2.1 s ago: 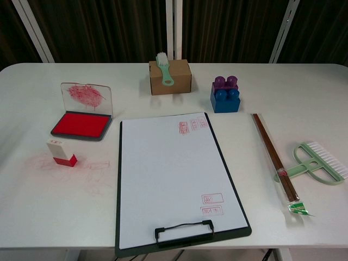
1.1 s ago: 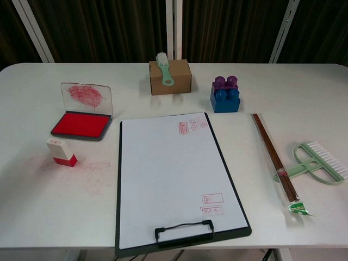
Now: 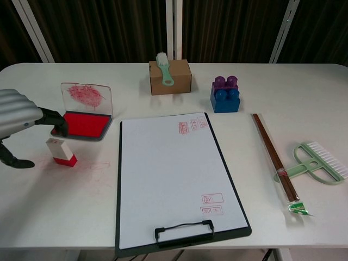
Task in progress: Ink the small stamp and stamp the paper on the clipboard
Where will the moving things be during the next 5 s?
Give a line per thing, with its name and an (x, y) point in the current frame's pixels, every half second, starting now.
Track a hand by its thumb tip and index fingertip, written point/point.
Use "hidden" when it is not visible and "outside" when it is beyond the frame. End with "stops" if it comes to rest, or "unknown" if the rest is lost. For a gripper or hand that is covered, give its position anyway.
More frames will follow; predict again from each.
small white and red stamp: (62, 153) (62, 153) (62, 153) (61, 153) (61, 153) (60, 153) (70, 138) (87, 113) (90, 112) (88, 115) (86, 116)
five-fingered robot hand: (34, 165)/(65, 135) (46, 161)/(69, 141) (51, 159)/(68, 144) (54, 158)/(65, 146) (57, 157)/(65, 147) (59, 156)/(65, 146) (70, 140)/(75, 130) (88, 114)/(92, 105) (93, 113)/(97, 104) (90, 116)/(93, 108) (89, 118)/(92, 110)

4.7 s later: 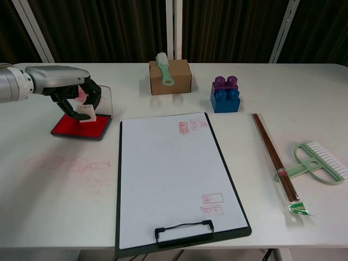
small white and red stamp: (87, 116) (85, 116) (86, 116) (96, 110) (131, 115) (136, 113) (137, 114) (138, 117) (137, 117) (137, 112) (122, 101)
five-fingered robot hand: (90, 117)/(92, 109) (88, 118)/(91, 110) (89, 117)/(92, 109) (98, 110)/(101, 102) (133, 115)/(137, 107) (140, 113)/(142, 104) (139, 114)/(141, 106) (141, 118)/(143, 109) (140, 119)/(143, 110) (140, 114)/(143, 104) (125, 103)/(128, 92)

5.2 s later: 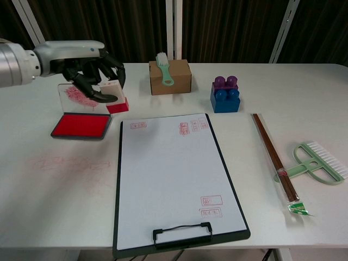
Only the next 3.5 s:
small white and red stamp: (114, 97) (67, 133) (47, 153) (45, 155) (44, 154) (41, 152) (42, 152) (43, 150)
five-fingered robot hand: (117, 98)/(121, 88) (69, 135)/(73, 124) (49, 155)/(53, 145) (46, 157)/(50, 146) (47, 157)/(52, 148) (47, 155)/(55, 148) (46, 156)/(57, 145) (43, 158)/(59, 143)

